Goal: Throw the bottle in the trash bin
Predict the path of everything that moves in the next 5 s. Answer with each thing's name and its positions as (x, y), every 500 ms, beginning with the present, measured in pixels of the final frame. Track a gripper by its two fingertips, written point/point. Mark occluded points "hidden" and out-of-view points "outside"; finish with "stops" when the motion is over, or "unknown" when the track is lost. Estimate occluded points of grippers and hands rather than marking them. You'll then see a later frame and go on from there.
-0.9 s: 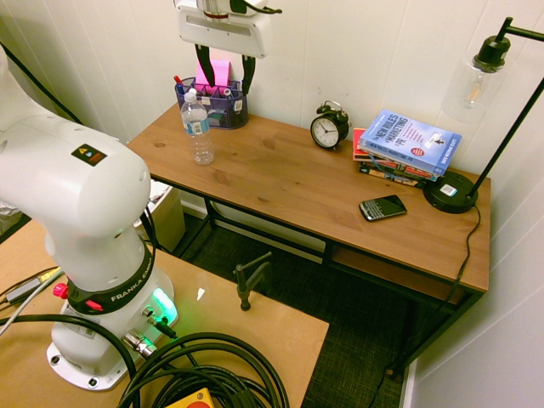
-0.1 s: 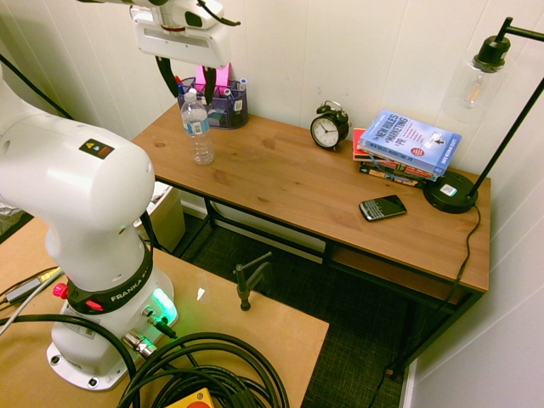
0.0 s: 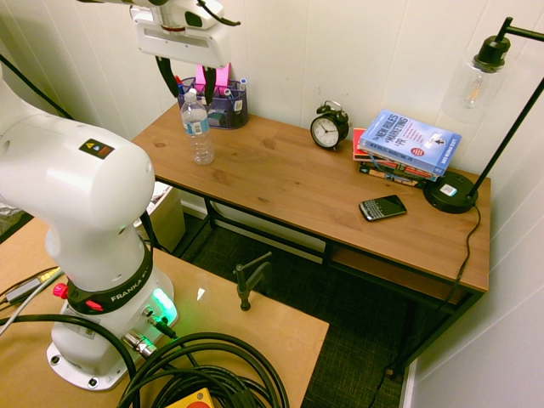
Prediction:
clear plastic water bottle: (197, 128) (197, 128) (197, 128) (198, 129) (199, 130) (186, 121) (156, 102) (126, 82) (95, 83) (80, 90) (80, 88)
robot gripper: (177, 97)/(208, 105) (163, 114)/(192, 121) (172, 131)/(198, 137) (183, 131)/(207, 137) (188, 132)/(210, 136) (175, 122)/(194, 125) (147, 101)/(164, 104) (118, 81)/(135, 83) (89, 80)/(105, 84) (77, 85)/(94, 92) (74, 82)/(98, 89)

